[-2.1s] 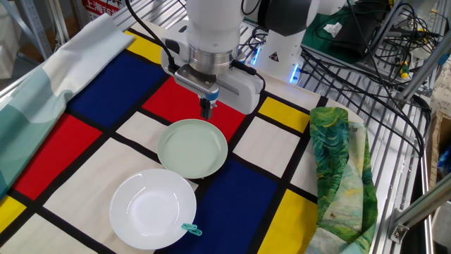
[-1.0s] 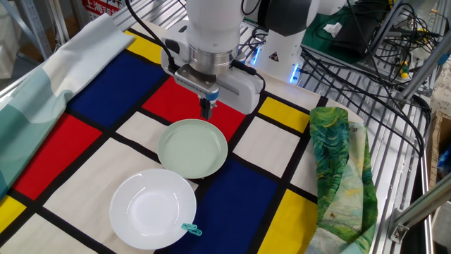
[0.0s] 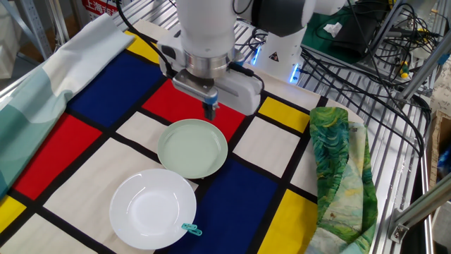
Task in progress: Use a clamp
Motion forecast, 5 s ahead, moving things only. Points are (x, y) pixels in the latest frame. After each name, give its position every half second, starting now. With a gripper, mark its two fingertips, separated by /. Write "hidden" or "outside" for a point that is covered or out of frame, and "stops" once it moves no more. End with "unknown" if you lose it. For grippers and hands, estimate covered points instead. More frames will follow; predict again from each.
gripper: (208, 117)/(208, 117) (217, 130)/(217, 130) (214, 154)/(214, 154) (213, 159)/(213, 159) (213, 159)/(213, 159) (213, 159)/(213, 159) (212, 163)/(212, 163) (213, 180)/(213, 180) (210, 205)/(210, 205) (207, 210)/(207, 210) (204, 217)/(204, 217)

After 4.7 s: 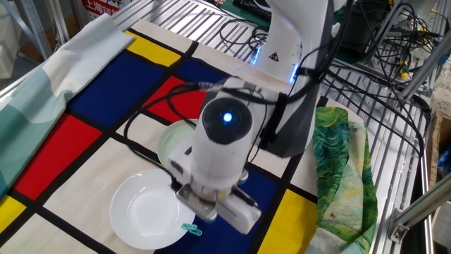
gripper: (206, 211)/(206, 211) (204, 217)/(204, 217) (203, 216)/(203, 216) (203, 214)/(203, 214) (204, 221)/(204, 221) (204, 226)/(204, 226) (203, 232)/(203, 232) stops

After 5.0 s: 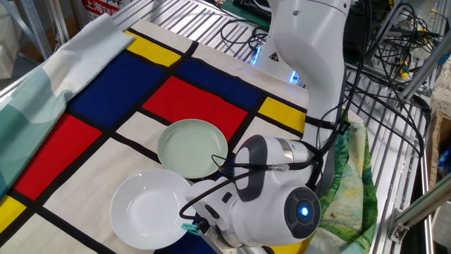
gripper: (200, 229)/(200, 229) (201, 230)/(201, 230) (201, 231)/(201, 231) (200, 231)/(200, 231) (200, 229)/(200, 229) (201, 228)/(201, 228) (201, 228)/(201, 228) (201, 228)/(201, 228) (189, 216)/(211, 242) (186, 221)/(210, 244) (185, 222)/(209, 245)

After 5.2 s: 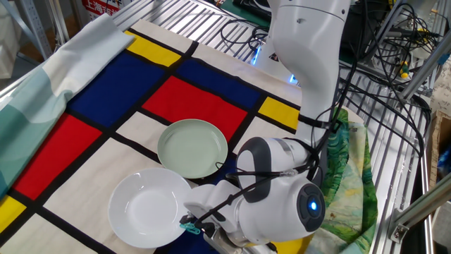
gripper: (183, 223)/(208, 245) (183, 219)/(208, 241) (181, 217)/(206, 238) (181, 217)/(206, 238) (181, 217)/(206, 238) (181, 217)/(206, 238) (188, 223)/(199, 232) (192, 221)/(194, 223) (191, 217)/(193, 219) (192, 214)/(194, 216) (191, 209)/(193, 211)

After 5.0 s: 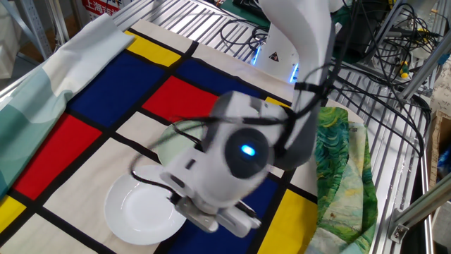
teal clothespin clamp: hidden hidden hidden hidden (181, 198) (179, 187) (175, 168) (171, 149) (168, 136) stops
gripper: (192, 210)/(195, 212) (189, 205)/(192, 207) (181, 194)/(184, 196) (180, 191)/(182, 193) (181, 193)/(184, 195) (182, 194)/(184, 196) (182, 182)/(185, 183) (175, 150)/(178, 152) (168, 132)/(170, 133) stops

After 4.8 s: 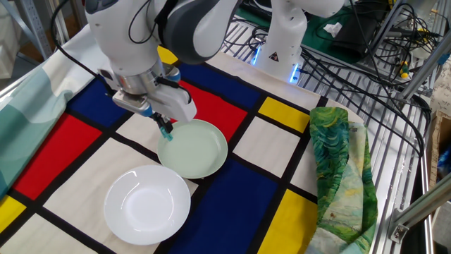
teal clothespin clamp: (166, 133) (166, 135) (165, 129) (163, 119) (159, 109) (160, 112) (161, 117) (162, 121) (163, 124) stops
gripper: (166, 128)/(168, 129) (165, 130)/(168, 131) (165, 123)/(168, 124) (164, 116)/(166, 117) (159, 105)/(161, 105) (161, 107)/(163, 107) (162, 112)/(164, 112) (162, 117)/(164, 117) (162, 119)/(164, 119) stops

